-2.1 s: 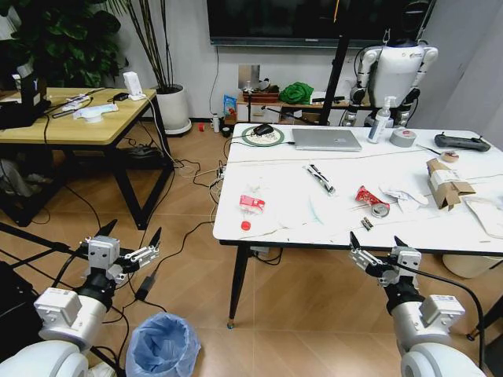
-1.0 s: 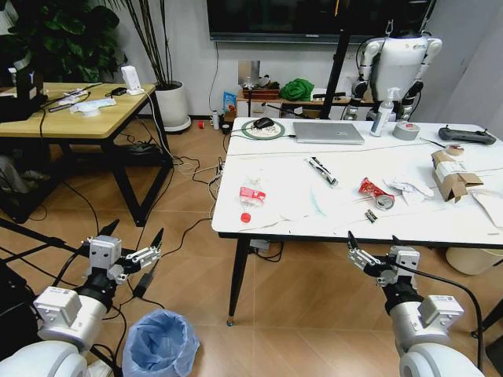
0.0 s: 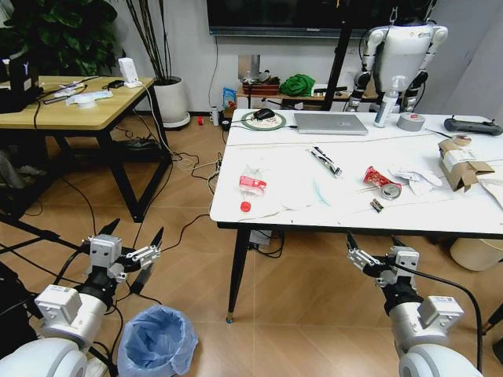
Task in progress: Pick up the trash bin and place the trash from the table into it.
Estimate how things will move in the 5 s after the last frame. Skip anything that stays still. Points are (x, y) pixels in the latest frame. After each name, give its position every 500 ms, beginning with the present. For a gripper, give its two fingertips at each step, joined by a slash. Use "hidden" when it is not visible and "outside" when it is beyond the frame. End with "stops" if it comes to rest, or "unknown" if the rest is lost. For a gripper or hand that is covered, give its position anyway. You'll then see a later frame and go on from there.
trash bin with blue liner: (157, 343) (155, 341) (154, 340) (152, 338) (151, 337) (149, 334) (147, 332) (145, 331) (143, 329) (141, 327) (139, 325)
white plastic cup lid: (297, 198) (298, 192) (299, 187) (300, 181) (301, 175) (302, 168) (304, 161) (305, 155) (306, 146) (308, 137) (310, 129)
clear plastic bottle with red cap: (252, 185) (253, 179) (253, 173) (253, 167) (254, 160) (255, 152) (255, 145) (255, 137) (255, 129) (255, 121) (255, 112)
robot's left gripper: (121, 223)/(161, 230) (121, 223)/(161, 230) (121, 222)/(161, 229) (120, 220)/(161, 227) (122, 221)/(162, 229) (122, 224)/(162, 232) (120, 222)/(160, 230) (111, 214)/(152, 221) (107, 205)/(148, 212) (103, 209)/(144, 214) (104, 211)/(145, 216)

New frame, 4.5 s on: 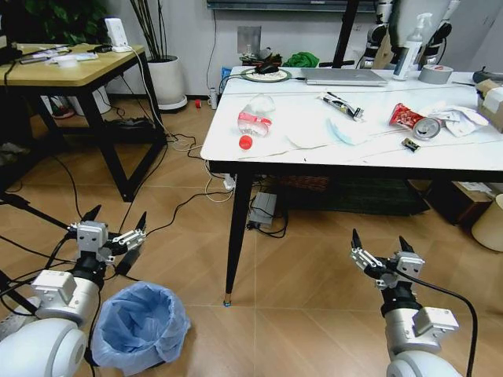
trash bin with blue liner: (141, 327) (139, 325) (136, 323) (134, 320) (134, 320) (134, 320) (134, 320) (134, 320) (134, 320) (138, 319) (148, 314)
white plastic cup lid: (308, 137) (310, 129) (311, 120) (313, 111) stops
clear plastic bottle with red cap: (255, 121) (255, 112) (255, 102) (255, 93) stops
robot's left gripper: (103, 209)/(144, 214) (104, 211)/(145, 216) (108, 211)/(148, 217) (109, 213)/(149, 219) (106, 237)/(143, 243) (88, 279)/(122, 283) (90, 283)/(121, 288) (92, 293)/(121, 299) (102, 301)/(130, 306) (111, 299)/(125, 302) (122, 300)/(123, 300)
robot's right gripper: (397, 239)/(357, 233) (387, 239)/(349, 235) (385, 241)/(347, 236) (384, 241)/(346, 237) (381, 245)/(344, 240) (372, 250)/(337, 244) (377, 251)/(342, 245) (376, 254)/(342, 248) stops

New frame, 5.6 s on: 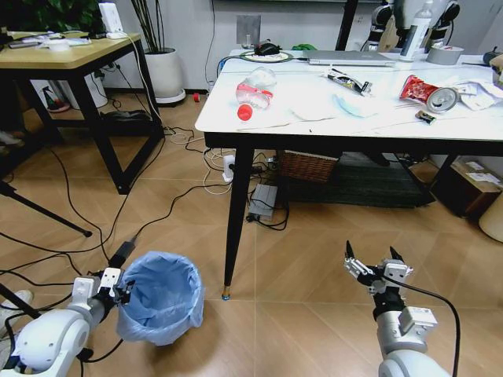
trash bin with blue liner: (160, 298) (201, 287) (235, 306) (243, 311) (243, 311) (242, 307) (241, 302) (237, 298) (238, 300) (238, 301) (237, 305)
white plastic cup lid: (312, 111) (312, 111) (312, 111) (312, 112) (311, 115) (310, 123) (308, 133) (307, 141) (304, 149) (303, 156) (302, 164)
clear plastic bottle with red cap: (255, 93) (255, 93) (255, 93) (255, 94) (255, 97) (254, 106) (254, 116) (254, 124) (253, 133) (253, 141) (253, 149)
robot's left gripper: (133, 281)/(133, 282) (168, 266)/(169, 266) (204, 282)/(205, 282) (212, 287)/(213, 287) (209, 284)/(210, 284) (208, 281)/(209, 281) (204, 278)/(205, 278) (200, 275)/(200, 275) (201, 277)/(202, 277) stops
robot's right gripper: (388, 248)/(350, 244) (388, 247)/(350, 242) (390, 248)/(352, 244) (391, 249)/(353, 245) (391, 251)/(353, 246) (394, 253)/(355, 247) (395, 244)/(354, 239) (400, 257)/(359, 250) (403, 238)/(360, 234) (401, 240)/(359, 236) (411, 238)/(370, 233)

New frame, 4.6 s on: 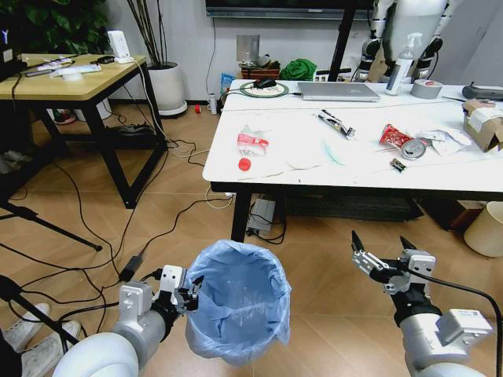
white plastic cup lid: (303, 158) (301, 166) (300, 173) (299, 179) (298, 185) (297, 190) (296, 196) (295, 201) (294, 206) stops
clear plastic bottle with red cap: (253, 142) (253, 151) (252, 159) (252, 165) (252, 170) (252, 177) (252, 183) (251, 188) (251, 193) stops
robot's left gripper: (201, 278)/(202, 278) (201, 280)/(201, 281) (198, 284)/(199, 284) (197, 285)/(198, 285) (196, 284)/(197, 284) (196, 284)/(197, 284) (196, 284)/(197, 284) (196, 285)/(197, 285) (196, 287)/(197, 287) (201, 285)/(201, 285) (201, 286)/(201, 286)
robot's right gripper: (398, 239)/(357, 235) (414, 235)/(373, 229) (420, 217)/(378, 215) (421, 227)/(380, 223) (421, 231)/(380, 226) (421, 232)/(379, 227) (420, 232)/(379, 227) (418, 234)/(378, 229) (416, 234)/(375, 229) (406, 218)/(367, 216) (392, 188)/(356, 187)

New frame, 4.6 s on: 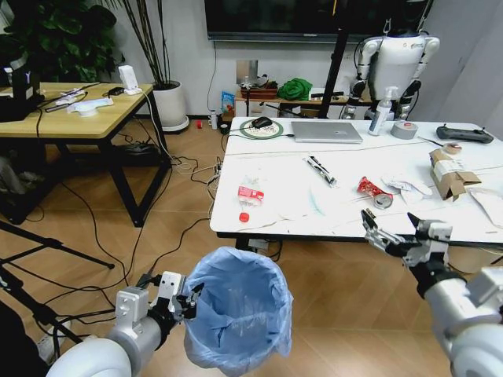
white plastic cup lid: (293, 207) (293, 207) (294, 207) (294, 207) (294, 207) (294, 207) (294, 207) (286, 202) (257, 220) (236, 251) (243, 279)
robot's right gripper: (404, 214)/(366, 213) (385, 186)/(351, 184) (339, 187)/(310, 185) (326, 201)/(298, 197) (318, 205)/(293, 201) (312, 209)/(296, 206) (303, 210)/(299, 209) (301, 206)/(301, 206) (259, 206)/(259, 206) (246, 242)/(246, 242) (274, 249)/(259, 259)

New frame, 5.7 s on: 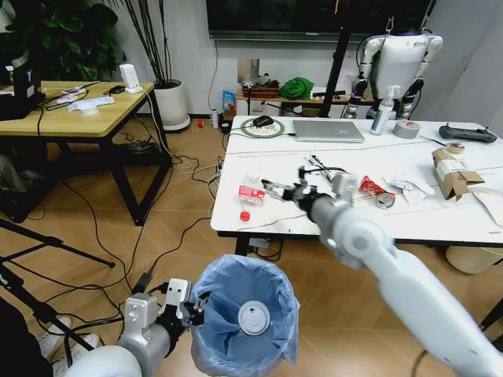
trash bin with blue liner: (245, 317) (242, 313) (239, 309) (238, 306) (240, 306) (243, 307) (245, 308) (240, 305) (235, 299) (238, 302) (244, 306)
white plastic cup lid: (254, 317) (251, 313) (249, 309) (248, 305) (250, 305) (252, 306) (254, 306) (249, 304) (244, 300) (247, 303) (252, 309)
clear plastic bottle with red cap: (251, 194) (251, 194) (251, 194) (251, 194) (252, 194) (256, 194) (259, 193) (253, 183) (216, 208) (225, 225) (247, 241)
robot's left gripper: (207, 293)/(208, 293) (203, 290)/(204, 291) (202, 285)/(202, 285) (200, 282)/(201, 282) (201, 281)/(202, 281) (204, 282)/(205, 282) (206, 282)/(207, 283) (202, 281)/(203, 281) (197, 278)/(198, 278) (197, 281)/(198, 281) (205, 286)/(205, 286)
robot's right gripper: (290, 185)/(263, 182) (257, 192)/(230, 187) (255, 188)/(227, 188) (258, 188)/(231, 189) (257, 192)/(237, 192) (257, 193)/(248, 194) (259, 193)/(258, 193) (259, 171)/(259, 171) (210, 197)/(210, 197) (231, 238)/(231, 238) (252, 237)/(252, 238)

